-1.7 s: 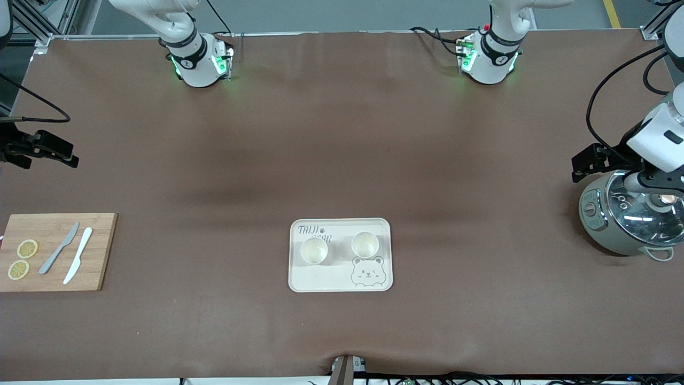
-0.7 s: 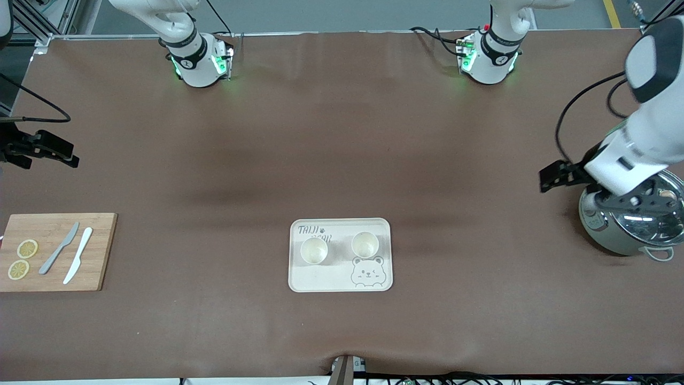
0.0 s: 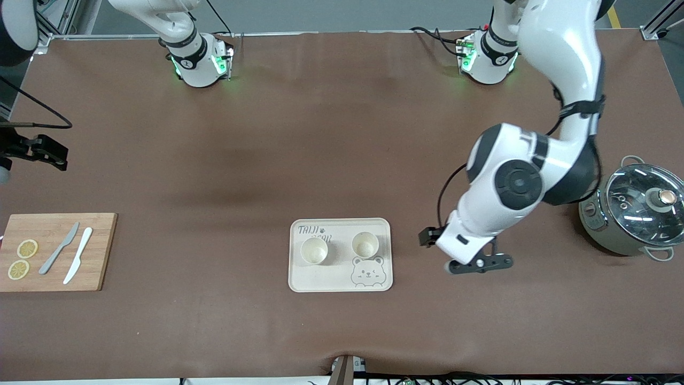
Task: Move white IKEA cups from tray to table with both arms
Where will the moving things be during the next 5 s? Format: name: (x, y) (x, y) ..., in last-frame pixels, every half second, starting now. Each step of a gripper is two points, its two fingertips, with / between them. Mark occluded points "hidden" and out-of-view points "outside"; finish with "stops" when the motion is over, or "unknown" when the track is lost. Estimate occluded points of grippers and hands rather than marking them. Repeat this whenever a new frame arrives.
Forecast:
white cup: (366, 245) (366, 245) (366, 245) (366, 245) (366, 245) (366, 245) (366, 245) (384, 238) (458, 213) (541, 184) (538, 192)
robot's left gripper: (428, 245)/(463, 240) (399, 252)/(432, 248) (380, 260)/(411, 253) (361, 249)/(390, 243) (361, 248)/(390, 243) (361, 247)/(387, 242) (371, 246)/(376, 244) (381, 248)/(383, 247) (468, 216)/(469, 216) (554, 190)/(555, 190) (559, 198)/(560, 198)
robot's right gripper: (13, 167)/(64, 167) (31, 176)/(74, 176) (50, 184)/(88, 182) (72, 189)/(111, 184) (135, 202)/(172, 199) (203, 218)/(238, 218) (231, 227)/(264, 228) (262, 229)/(294, 230) (274, 235)/(305, 234) (275, 247)/(306, 245) (280, 254)/(310, 252)

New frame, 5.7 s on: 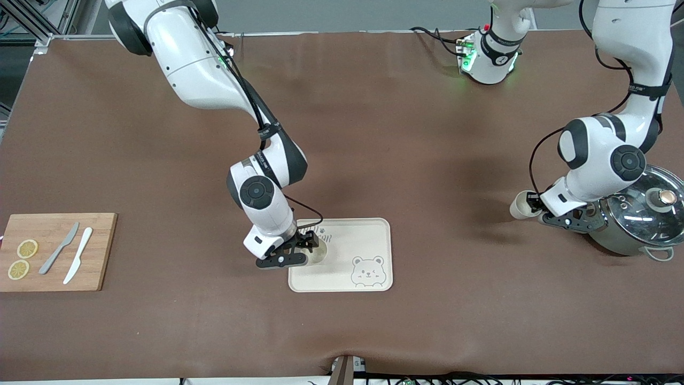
white cup: (313, 250) (313, 250) (313, 250) (312, 251) (309, 253) (267, 250) (227, 247) (191, 244) (171, 245) (175, 250) (176, 253)
robot's left gripper: (534, 211)/(535, 211) (531, 215)/(532, 216) (524, 217)/(537, 220) (535, 198)/(567, 205) (538, 221)/(575, 222) (511, 213)/(551, 212) (580, 161)/(628, 163) (588, 134)/(636, 139) (585, 131)/(633, 136) (595, 135)/(642, 139) (592, 139)/(640, 143)
robot's right gripper: (280, 254)/(310, 250) (284, 255)/(313, 251) (296, 257)/(305, 256) (301, 257)/(302, 257) (297, 258)/(298, 257) (261, 259)/(262, 259) (207, 250)/(208, 250) (167, 248)/(168, 247) (157, 253)/(157, 253) (165, 260)/(166, 259) (165, 262)/(167, 260)

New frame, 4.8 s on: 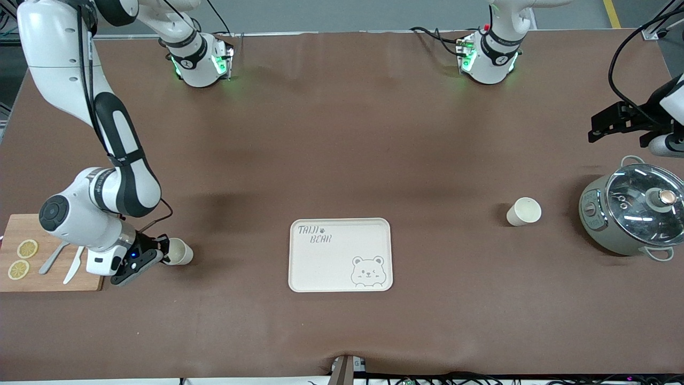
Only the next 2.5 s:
robot's left gripper: (591, 139)/(639, 143) (592, 139)/(641, 144) (584, 141)/(635, 147) (580, 144)/(630, 151) stops
robot's right gripper: (166, 261)/(167, 260) (156, 268)/(170, 258) (121, 260)/(147, 238) (44, 190)/(83, 176) (9, 157)/(51, 154) (7, 161)/(51, 158)

